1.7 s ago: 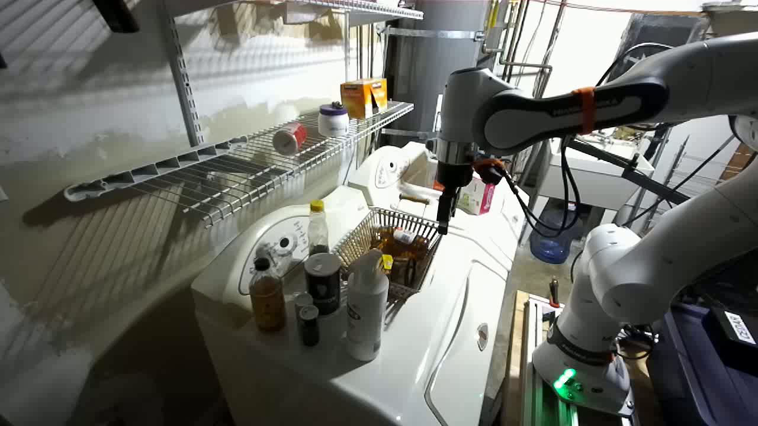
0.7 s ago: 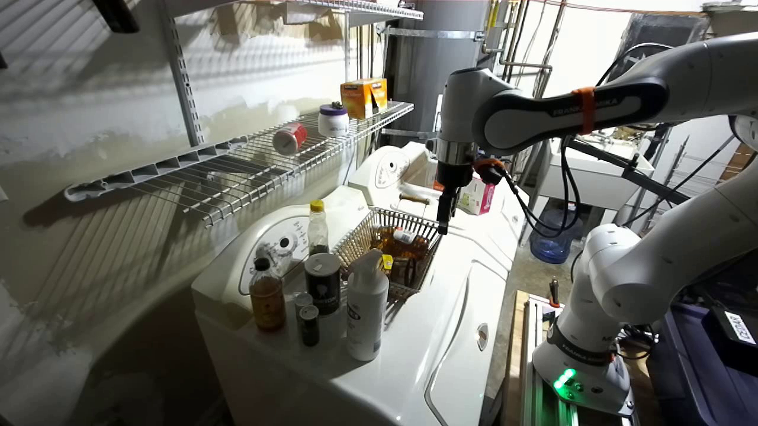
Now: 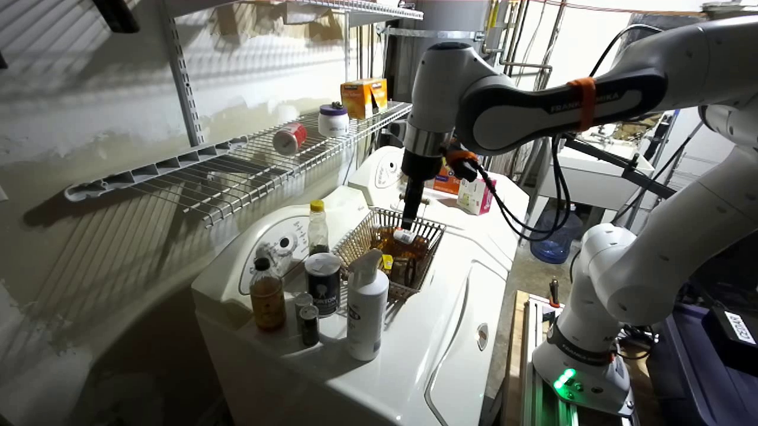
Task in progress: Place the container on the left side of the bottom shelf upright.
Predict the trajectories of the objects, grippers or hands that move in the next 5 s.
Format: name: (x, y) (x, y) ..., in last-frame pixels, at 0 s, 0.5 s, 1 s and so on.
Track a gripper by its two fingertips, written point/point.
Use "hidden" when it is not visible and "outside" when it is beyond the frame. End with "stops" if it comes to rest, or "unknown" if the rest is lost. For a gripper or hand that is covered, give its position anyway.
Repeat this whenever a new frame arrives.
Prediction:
gripper: (410, 205)/(406, 227) (375, 170)/(361, 186) (363, 145)/(347, 161) (359, 143)/(341, 156) (340, 139)/(311, 141) (311, 130)/(278, 121) (311, 121)/(280, 110) (318, 126)/(287, 117) (314, 133)/(284, 124) (311, 137)/(283, 128) (305, 135)/(285, 129)

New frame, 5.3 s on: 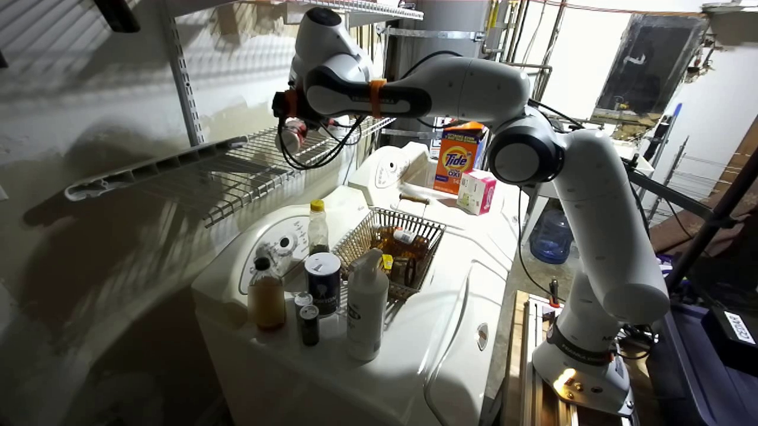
red-lidded plastic jar: (294, 136) (286, 127) (290, 127) (294, 122) (301, 112) (307, 115) (308, 129) (304, 133) (295, 128) (283, 122) (285, 126)
gripper: (304, 134)/(285, 127) (296, 120)/(277, 114) (296, 115)/(276, 109) (301, 117)/(283, 112) (309, 108)/(294, 103) (313, 109)/(300, 104) (310, 125)/(299, 122) (308, 128)/(298, 127) (300, 119)/(291, 120) (288, 115)/(278, 117) (290, 117)/(280, 121)

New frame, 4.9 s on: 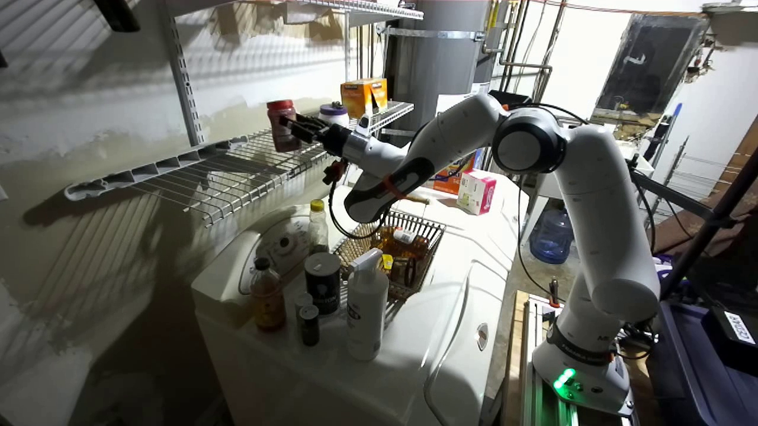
gripper: (289, 117)/(279, 121) (293, 120)/(283, 124) (299, 116)/(285, 123) (304, 115)/(289, 124) (309, 112)/(291, 121) (309, 120)/(288, 128) (304, 123)/(282, 133) (316, 127)/(292, 139) stops

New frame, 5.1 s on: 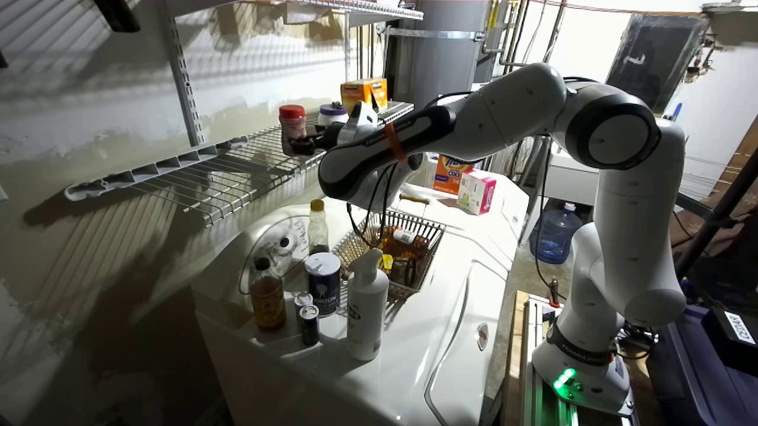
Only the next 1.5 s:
gripper: (314, 129)/(289, 141) (321, 107)/(295, 118) (321, 110)/(295, 121) (324, 94)/(298, 104)

